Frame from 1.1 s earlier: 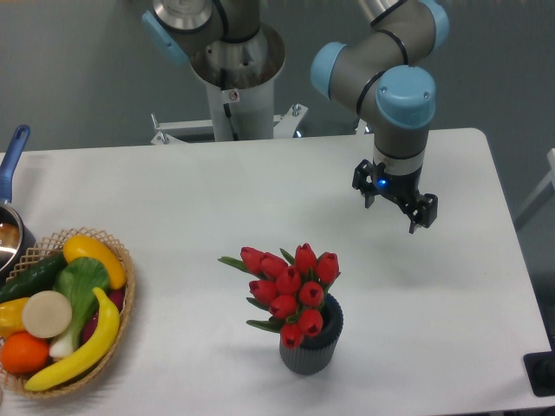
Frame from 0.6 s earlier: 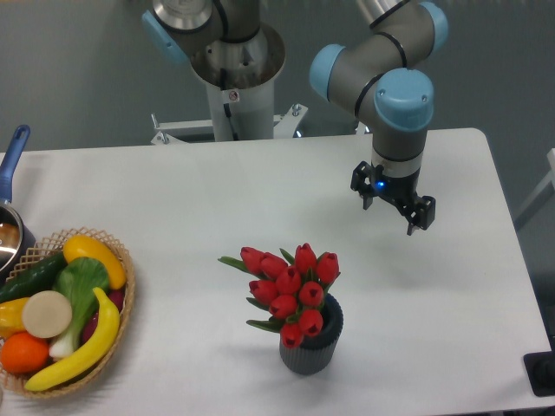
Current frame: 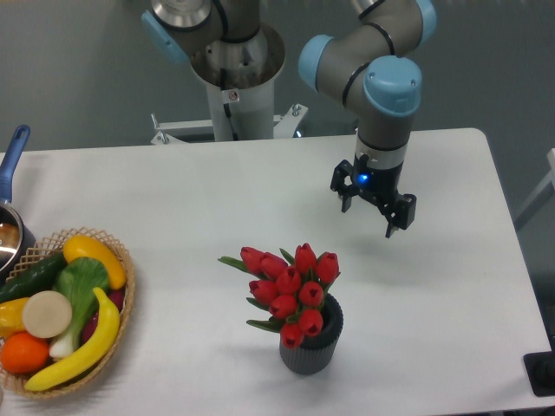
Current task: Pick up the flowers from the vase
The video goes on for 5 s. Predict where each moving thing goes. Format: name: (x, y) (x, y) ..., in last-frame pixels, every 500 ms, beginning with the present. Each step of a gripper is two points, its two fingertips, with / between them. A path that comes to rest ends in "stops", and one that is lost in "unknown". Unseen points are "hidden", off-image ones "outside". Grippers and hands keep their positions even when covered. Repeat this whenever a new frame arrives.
red tulip bouquet: (290, 294) (290, 294) (290, 294) (290, 294) (290, 294) (290, 294) (293, 294) (298, 294) (301, 293) (295, 278) (288, 263)
gripper: (387, 233)/(346, 210) (359, 257)/(317, 232) (335, 270)/(291, 240) (345, 283)/(299, 251) (341, 296)/(296, 261) (324, 307)/(282, 270) (315, 319)/(277, 282) (303, 312)/(293, 302) (307, 305)/(301, 299) (303, 291)/(296, 285) (296, 279)/(288, 273)

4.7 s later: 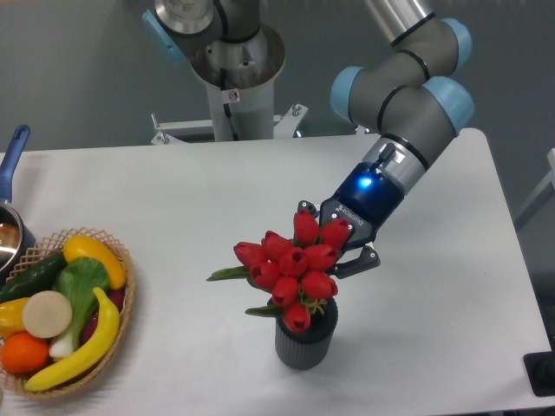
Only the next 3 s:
red tulip bouquet: (291, 272) (285, 255) (282, 230) (301, 209) (376, 202) (440, 218) (423, 242)
gripper: (300, 287)/(292, 281) (293, 273)/(285, 266) (288, 254)/(279, 247) (294, 232)/(283, 224) (383, 221)/(373, 217) (446, 226)/(434, 224) (429, 231)/(419, 230)

